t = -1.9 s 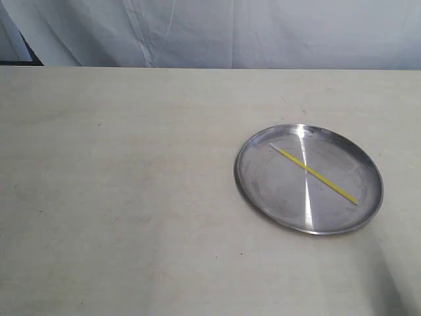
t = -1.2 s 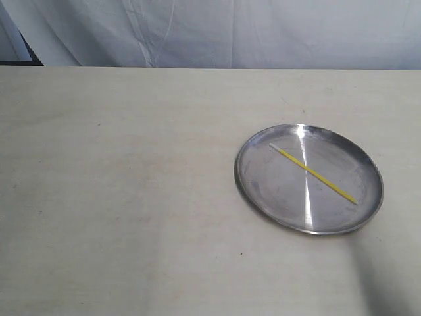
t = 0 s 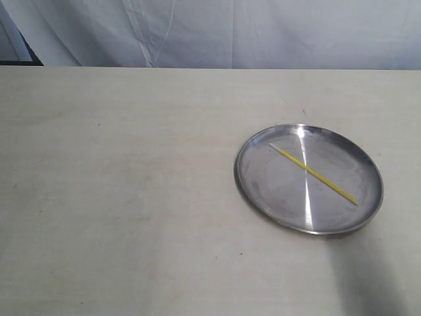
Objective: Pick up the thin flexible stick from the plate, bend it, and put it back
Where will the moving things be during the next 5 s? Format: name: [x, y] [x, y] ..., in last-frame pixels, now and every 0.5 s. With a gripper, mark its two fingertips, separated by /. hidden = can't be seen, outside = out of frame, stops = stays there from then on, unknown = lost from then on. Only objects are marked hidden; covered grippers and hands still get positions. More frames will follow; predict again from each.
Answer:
thin yellow flexible stick: [314, 174] [314, 174] [314, 174] [314, 174] [314, 174] [322, 168] [314, 147] [282, 135] [250, 123] [221, 121] [196, 134]
robot's left gripper: outside outside outside outside outside outside outside [50, 29]/[50, 28] [164, 84]/[168, 61] [186, 74]/[195, 57] [177, 82]/[192, 67]
robot's right gripper: outside [365, 56]/[372, 55] [322, 159]/[344, 151] [322, 188]/[342, 180] [333, 204]/[349, 195] [343, 201]/[345, 200] [336, 181]/[337, 180] [331, 161]/[334, 160] [284, 171]/[285, 170] [230, 185]/[232, 184] [204, 200]/[206, 199]

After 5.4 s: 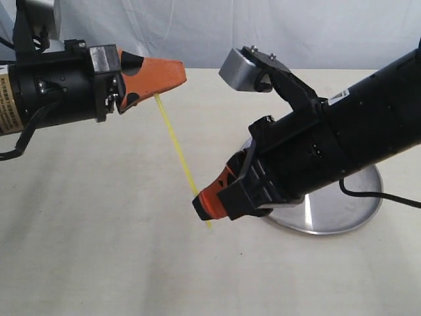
thin yellow flexible stick: [176, 145] [173, 137] [172, 129] [171, 119] [170, 110] [177, 92] [185, 78] [188, 78] [187, 87] [187, 96] [187, 94]
robot's left gripper: [183, 75]/[184, 74] [183, 73]/[183, 72] [181, 64]/[181, 64] [181, 59]/[182, 59] [181, 56]/[181, 56] [175, 52]/[175, 52] [187, 70]/[188, 70] [184, 76]/[185, 75] [179, 89]/[180, 89] [179, 99]/[180, 100] [179, 98]/[180, 98]
robot's right gripper: [197, 205]/[199, 203] [182, 200]/[210, 183] [170, 172]/[201, 160] [171, 163]/[177, 162] [164, 151]/[166, 151] [173, 117]/[175, 118] [184, 98]/[185, 99] [184, 97]/[185, 98] [182, 98]/[184, 99] [183, 95]/[184, 97] [188, 94]/[189, 95]

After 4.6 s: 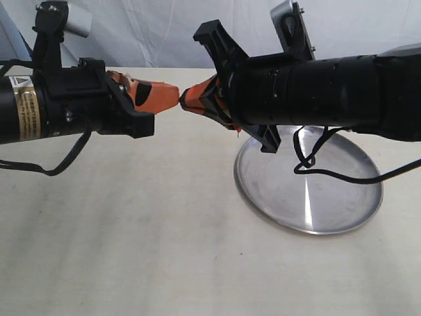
thin yellow flexible stick: [187, 97] [188, 93] [188, 90] [188, 92] [192, 90] [197, 91] [197, 91] [194, 89] [180, 93] [176, 94] [175, 93]
robot's left gripper: [179, 99]/[180, 100] [179, 97]/[180, 97] [179, 84]/[180, 85] [178, 79]/[179, 79] [186, 78]/[187, 78] [200, 87]/[201, 87] [196, 91]/[197, 92] [193, 76]/[194, 76] [175, 65]/[176, 66] [169, 58]/[170, 59] [162, 58]/[163, 59]
robot's right gripper: [184, 95]/[186, 97] [188, 93]/[189, 95] [193, 97]/[194, 98] [181, 117]/[182, 118] [185, 104]/[186, 106] [188, 103]/[189, 104] [186, 104]/[187, 106] [182, 105]/[183, 106] [163, 113]/[164, 114] [156, 113]/[157, 114] [155, 112]/[156, 113]

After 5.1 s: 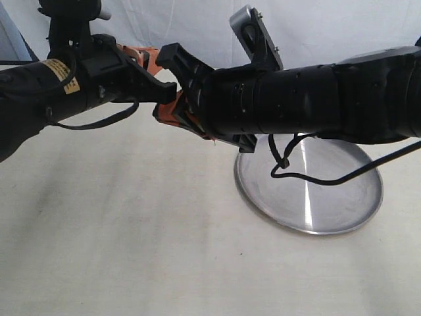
thin yellow flexible stick: [175, 93] [173, 98] [168, 104] [163, 110] [158, 116] [158, 124] [158, 133] [159, 142] [160, 134] [161, 125] [163, 117]
robot's left gripper: [160, 59]/[161, 59] [157, 68]/[159, 69] [154, 87]/[155, 87] [152, 95]/[154, 95] [152, 101]/[154, 100] [162, 97]/[163, 97] [171, 97]/[172, 97] [175, 107]/[177, 107] [169, 100]/[170, 100] [159, 98]/[160, 97] [156, 97]/[158, 97]
robot's right gripper: [154, 111]/[156, 112] [154, 113]/[155, 114] [160, 119]/[162, 120] [165, 123]/[167, 123] [168, 127]/[170, 127] [173, 140]/[174, 140] [167, 155]/[168, 155] [152, 172]/[154, 171] [156, 157]/[157, 157] [160, 143]/[162, 142] [161, 132]/[163, 131]

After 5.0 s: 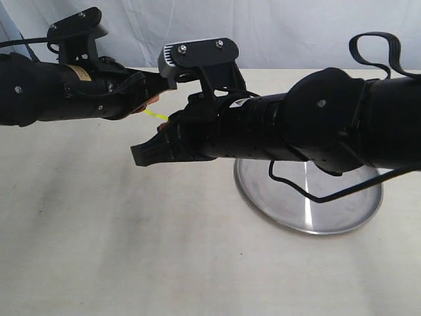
thin yellow flexible stick: [163, 117] [165, 110] [165, 106] [192, 101] [231, 115] [266, 144] [300, 172] [313, 184] stops
robot's left gripper: [156, 97]/[158, 97] [155, 97]/[158, 97] [135, 97]/[162, 90] [89, 73]/[120, 62] [60, 79]/[87, 69] [75, 89]/[76, 89] [71, 87]/[72, 87] [36, 92]/[36, 92] [27, 106]/[27, 106] stops
robot's right gripper: [161, 132]/[163, 131] [163, 122]/[165, 121] [162, 120]/[163, 120] [172, 114]/[173, 114] [269, 119]/[271, 119] [321, 156]/[322, 156] [310, 171]/[332, 168] [349, 109]/[349, 109] [371, 91]/[372, 91] outside outside

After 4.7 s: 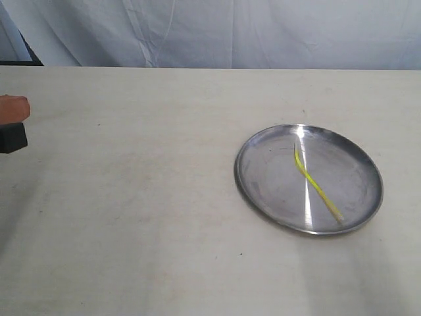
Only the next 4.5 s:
robot's left gripper: [25, 107]/[26, 107] [25, 107]/[26, 107] [25, 107]/[26, 107] [25, 107]/[26, 107] [8, 104]/[8, 104] outside outside outside stops

